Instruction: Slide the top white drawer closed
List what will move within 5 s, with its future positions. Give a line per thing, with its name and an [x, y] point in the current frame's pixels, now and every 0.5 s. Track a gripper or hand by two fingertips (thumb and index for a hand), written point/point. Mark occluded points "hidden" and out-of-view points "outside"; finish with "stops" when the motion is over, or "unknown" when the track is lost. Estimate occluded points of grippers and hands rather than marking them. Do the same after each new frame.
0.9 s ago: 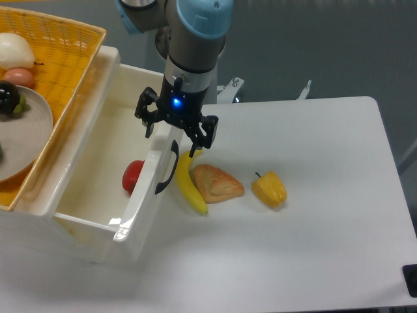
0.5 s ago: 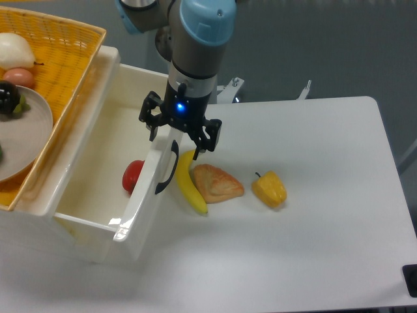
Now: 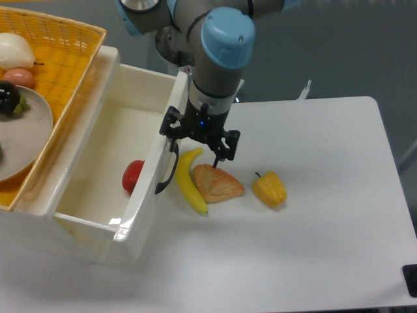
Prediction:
white drawer with black handle: [117, 162] [117, 162] [117, 162] [117, 162] [117, 162] [117, 162] [116, 162] [115, 161] [108, 159] [100, 156] [93, 154]
red pepper: [136, 177] [136, 177] [136, 177] [136, 177] [136, 177] [136, 177] [135, 177] [134, 177] [129, 175] [122, 173] [115, 171]
gripper: [211, 165]/[171, 150] [235, 179]/[197, 167] [243, 188]/[206, 177] [242, 193]/[207, 183] [236, 198]/[202, 187] [229, 198]/[196, 187] [221, 200]/[188, 187] [216, 201]/[183, 188] [207, 202]/[174, 188] [198, 200]/[165, 185] [193, 198]/[160, 183]

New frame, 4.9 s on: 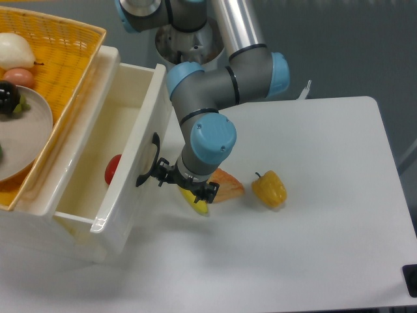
white drawer with black handle: [96, 155] [83, 151] [72, 148] [65, 146] [61, 145] [59, 145] [59, 145] [59, 145] [60, 145] [66, 147] [100, 156]
red pepper: [118, 171] [106, 168] [96, 166] [89, 164] hidden hidden hidden hidden hidden [91, 165] [121, 172]
human hand: outside outside outside outside outside outside outside outside outside [115, 175]/[118, 158] [143, 181]/[148, 162]
gripper: [196, 199]/[164, 184] [184, 196]/[151, 179] [175, 195]/[143, 178] [168, 195]/[136, 177] [163, 195]/[132, 176] [163, 195]/[131, 176] [185, 198]/[154, 179] [216, 196]/[185, 175] [244, 188]/[214, 166] [286, 177]/[261, 151] [315, 165]/[293, 137]

